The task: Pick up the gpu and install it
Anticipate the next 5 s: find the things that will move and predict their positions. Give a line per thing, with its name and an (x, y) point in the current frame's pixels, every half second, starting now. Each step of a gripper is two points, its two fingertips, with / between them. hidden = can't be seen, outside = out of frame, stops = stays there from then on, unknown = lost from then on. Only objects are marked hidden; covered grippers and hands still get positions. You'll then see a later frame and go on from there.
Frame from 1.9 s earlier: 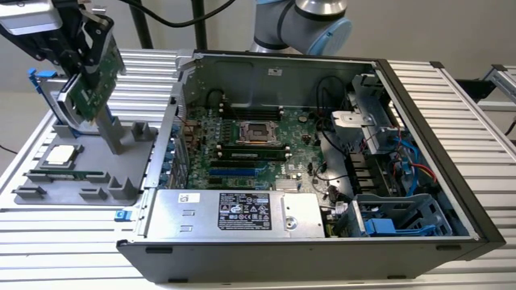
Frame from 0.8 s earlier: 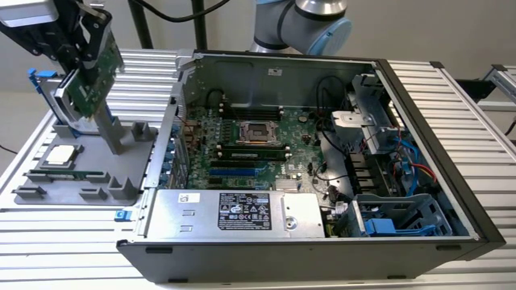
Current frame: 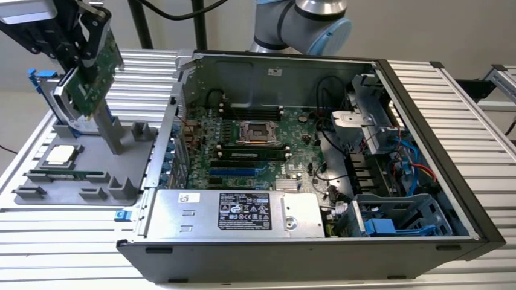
green graphics card: (89, 77) (89, 77) (88, 76) (87, 73) (85, 71) (84, 68) (83, 66) (82, 65) stops
black robot gripper: (81, 81)/(89, 81) (81, 80)/(89, 80) (80, 79)/(89, 79) (79, 76)/(87, 76) (77, 74)/(86, 74) (76, 72)/(85, 72) (75, 70)/(84, 70) (74, 68)/(83, 68) stops

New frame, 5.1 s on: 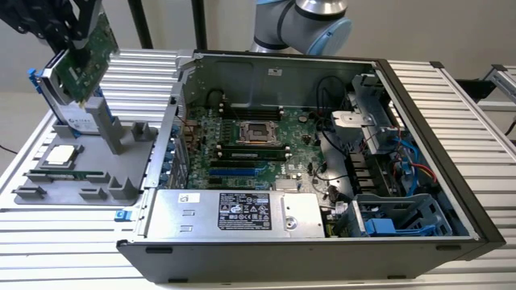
green graphics card: (80, 62) (79, 60) (79, 59) (78, 57) (77, 55) (75, 54) (74, 51) (73, 49) (72, 46) stops
black robot gripper: (73, 65)/(81, 65) (72, 63)/(81, 63) (71, 62)/(80, 62) (70, 60)/(79, 60) (69, 58)/(78, 58) (67, 56)/(77, 56) (66, 54)/(76, 54) (65, 51)/(75, 51) (64, 49)/(73, 49) stops

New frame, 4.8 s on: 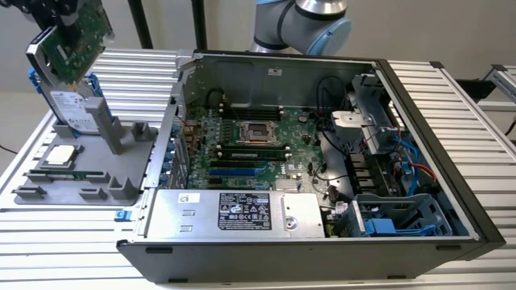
green graphics card: (70, 43) (71, 43) (75, 44) (82, 45) (90, 46) (98, 47) (105, 47) (113, 48) (120, 48) (128, 49) (135, 49)
black robot gripper: (62, 46)/(72, 46) (63, 45)/(73, 45) (67, 46)/(77, 46) (75, 46)/(84, 46) (82, 47)/(92, 47) (90, 48)/(100, 48) (98, 49)/(108, 49) (106, 50)/(115, 50) (113, 50)/(123, 50) (121, 51)/(130, 51) (128, 52)/(138, 52)

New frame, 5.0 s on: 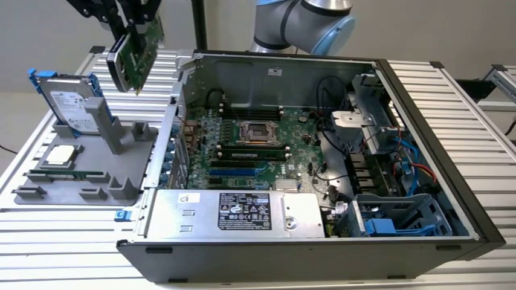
green graphics card: (135, 49) (143, 50) (149, 50) (156, 51) (161, 51) (166, 51) (171, 52) (176, 52) (180, 52) (184, 52) (189, 53)
black robot gripper: (128, 52)/(138, 52) (136, 52)/(145, 52) (143, 53)/(153, 53) (149, 53)/(159, 53) (155, 53)/(164, 53) (160, 54)/(170, 54) (165, 54)/(175, 54) (170, 54)/(180, 54) (175, 55)/(185, 55) (179, 55)/(190, 55) (184, 55)/(195, 55)

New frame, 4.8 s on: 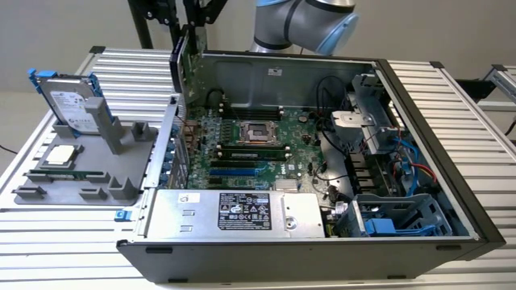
green graphics card: (187, 52) (192, 53) (197, 53) (202, 53) (207, 54) (212, 54) (216, 54) (220, 54) (225, 54) (231, 54) (236, 55)
black robot gripper: (182, 55)/(193, 55) (188, 55)/(198, 55) (193, 56)/(204, 56) (198, 56)/(209, 56) (204, 56)/(214, 56) (209, 56)/(219, 56) (213, 56)/(224, 56) (218, 56)/(228, 56) (223, 56)/(233, 56) (228, 56)/(238, 56) (233, 56)/(243, 56)

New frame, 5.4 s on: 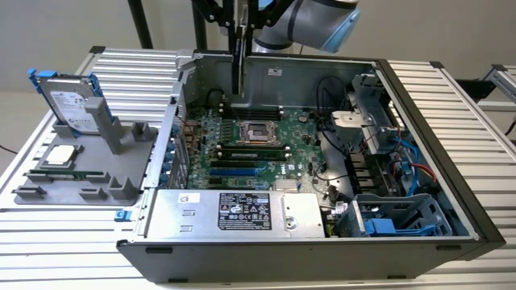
green graphics card: (240, 55) (244, 55) (248, 55) (252, 56) (256, 56) (260, 56) (264, 56) stops
black robot gripper: (237, 56)/(248, 56) (241, 56)/(252, 56) (246, 57)/(256, 57) (250, 57)/(260, 57) (254, 57)/(264, 57) (258, 57)/(268, 57) (261, 57)/(271, 57) stops

